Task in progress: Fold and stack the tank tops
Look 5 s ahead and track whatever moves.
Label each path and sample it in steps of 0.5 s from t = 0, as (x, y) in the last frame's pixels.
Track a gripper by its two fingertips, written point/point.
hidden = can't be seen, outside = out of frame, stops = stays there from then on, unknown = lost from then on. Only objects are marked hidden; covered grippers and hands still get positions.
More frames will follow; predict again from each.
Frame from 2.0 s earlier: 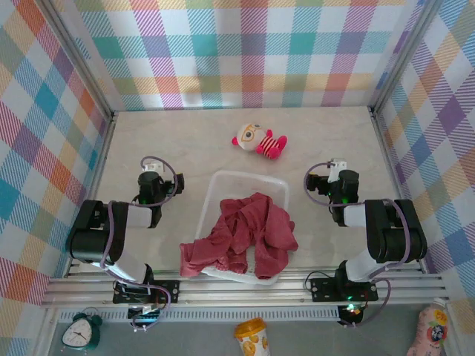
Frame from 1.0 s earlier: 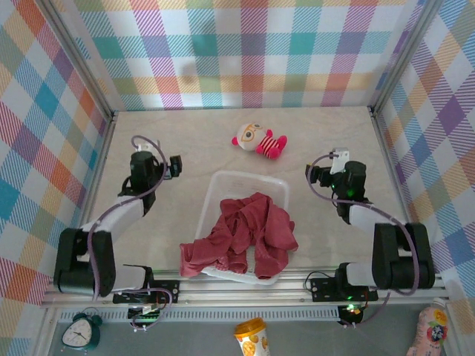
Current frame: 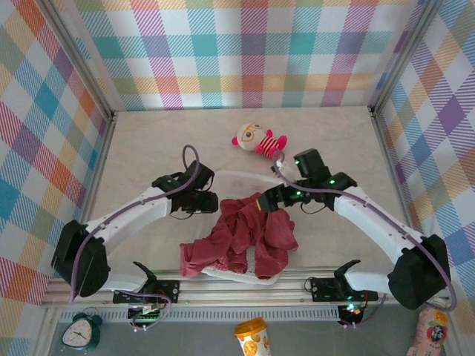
white plastic basket: (242, 225) (243, 225) (221, 210) (195, 191) (169, 171) (165, 141) (164, 129) (163, 126) stops
dark red tank top: (262, 231) (262, 230) (272, 203) (285, 170) (303, 148) (267, 193) (251, 198) (251, 202) (255, 206) stops
dark red tank top: (220, 245) (220, 247) (202, 232) (178, 214) (157, 193) (165, 163) (175, 146) (177, 142) stops
robot's left gripper: (201, 206)/(213, 205) (203, 210)/(206, 210) (198, 209)/(202, 209) (166, 191)/(169, 191) (127, 169)/(130, 168) (129, 156)/(131, 154) (140, 151)/(141, 148) (148, 159)/(155, 142) (160, 175)/(178, 158) (208, 216)/(225, 209) (225, 222)/(237, 218)
robot's right gripper: (259, 203)/(275, 195) (243, 217)/(256, 208) (248, 209)/(248, 209) (261, 144)/(262, 144) (298, 106)/(298, 106) (272, 152)/(273, 152) (255, 163)/(255, 163) (253, 172)/(255, 172) (292, 192)/(299, 192) (268, 196)/(279, 192) (258, 204)/(269, 199)

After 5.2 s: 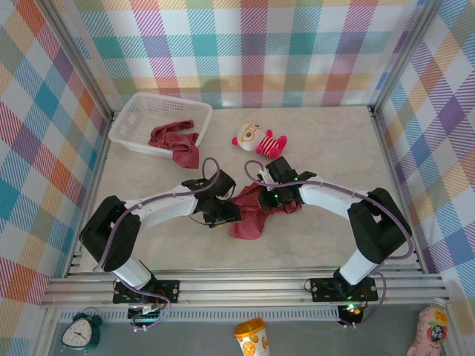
dark red tank top: (257, 208) (257, 208) (263, 204) (279, 199) (298, 195) (263, 210) (251, 209) (248, 209) (247, 209) (248, 200) (237, 171)
robot's left gripper: (224, 223)/(237, 220) (228, 231)/(238, 231) (236, 229)/(237, 229) (283, 194)/(283, 194) (278, 198)/(278, 198) (229, 236)/(229, 236) (203, 235)/(203, 235) (196, 234)/(196, 234) (196, 232)/(196, 232) (202, 216)/(203, 216) (194, 146)/(195, 146)
robot's right gripper: (262, 202)/(268, 200) (265, 201)/(267, 200) (269, 196)/(269, 196) (320, 138)/(321, 138) (319, 112)/(320, 112) (229, 177)/(230, 177) (249, 177)/(261, 173) (291, 216)/(304, 216) (287, 225)/(298, 225) (293, 217)/(293, 217) (307, 111)/(307, 111)

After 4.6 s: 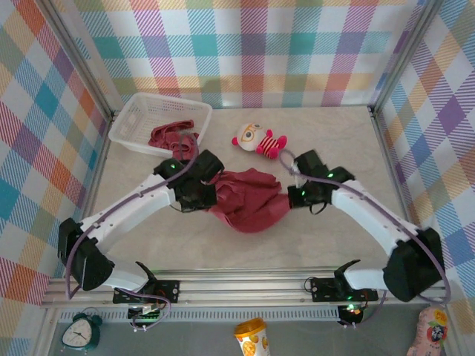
dark red tank top: (248, 198) (235, 164) (221, 130) (219, 130) (201, 146) (180, 168) (184, 184) (244, 203) (260, 208) (278, 214) (278, 214)
robot's left gripper: (204, 204)/(204, 204) (186, 139)/(186, 139) (137, 114)/(137, 114) (125, 121)/(125, 121) (147, 146)/(147, 146) (80, 139)/(80, 139) (183, 191)/(184, 191) (275, 233)/(275, 233) (318, 247)/(318, 247) (327, 248)/(340, 257) (268, 216)/(289, 224)
robot's right gripper: (294, 201)/(294, 201) (309, 97)/(309, 97) (283, 60)/(284, 60) (268, 65)/(269, 65) (265, 68)/(265, 68) (193, 104)/(194, 104) (230, 138)/(230, 137) (290, 151)/(291, 151) (319, 159)/(319, 159) (321, 164)/(329, 161) (309, 163)/(321, 166)

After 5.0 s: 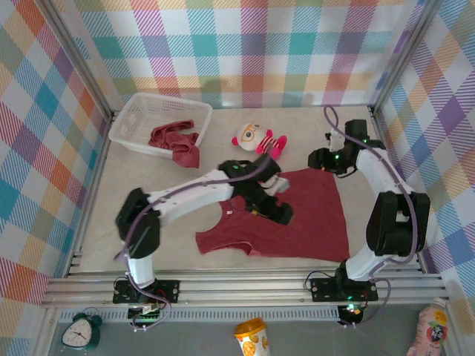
dark red tank top: (278, 214) (269, 216) (260, 218) (252, 220) (252, 220) (252, 220) (252, 220) (254, 215) stops
robot's left gripper: (267, 215)/(287, 223) (206, 232)/(222, 234) (193, 239)/(205, 239) (166, 233)/(179, 231) (177, 225)/(193, 219) (210, 243)/(224, 233) (216, 251)/(227, 243) (221, 252)/(232, 244) (225, 253)/(234, 246) stops
robot's right gripper: (309, 164)/(320, 167) (274, 202)/(286, 204) (256, 210)/(267, 209) (238, 215)/(248, 210) (271, 232)/(277, 220) (294, 261)/(296, 246) (300, 254)/(302, 241) (309, 242)/(312, 229) (314, 259)/(315, 245) (317, 267)/(318, 255) (319, 259)/(319, 256)

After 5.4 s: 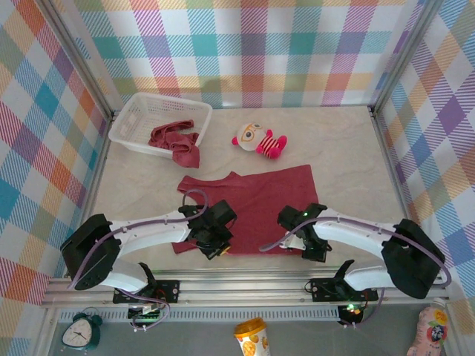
robot's left gripper: (225, 250)/(225, 249) (226, 236)/(226, 236) (226, 226)/(226, 226) (219, 226)/(229, 219) (192, 238)/(208, 229) (174, 260)/(189, 254) (175, 250)/(187, 247) (179, 242)/(181, 242) (178, 230)/(178, 230) (170, 233)/(179, 233) (174, 211)/(197, 208)
robot's right gripper: (319, 252)/(319, 251) (319, 238)/(319, 238) (315, 227)/(315, 226) (316, 223)/(318, 219) (312, 217)/(319, 206) (300, 217)/(309, 205) (300, 221)/(309, 209) (299, 223)/(308, 212) (299, 225)/(308, 213) (300, 225)/(310, 213) (291, 192)/(307, 189)

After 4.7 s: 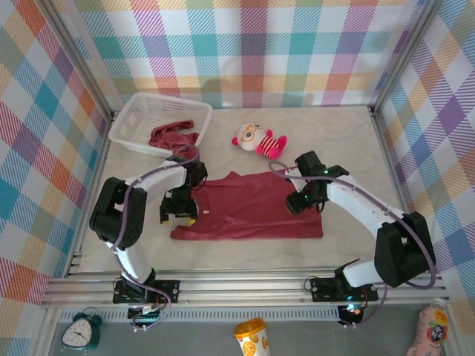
robot's left gripper: (167, 224)/(186, 223) (194, 192)/(216, 188) (221, 176)/(234, 173) (228, 175)/(237, 174) (233, 173)/(237, 172) (235, 170)/(236, 170) (234, 164)/(235, 164) (235, 163)/(235, 163) (232, 165)/(232, 165) (234, 183)/(234, 183) (231, 192)/(237, 192)
robot's right gripper: (293, 207)/(307, 199) (297, 181)/(311, 180) (305, 166)/(317, 167) (302, 168)/(313, 168) (303, 166)/(312, 167) (305, 165)/(309, 166) (310, 163)/(310, 163) (309, 160)/(309, 159) (311, 168)/(311, 168) (314, 183)/(314, 183) (314, 192)/(318, 192)

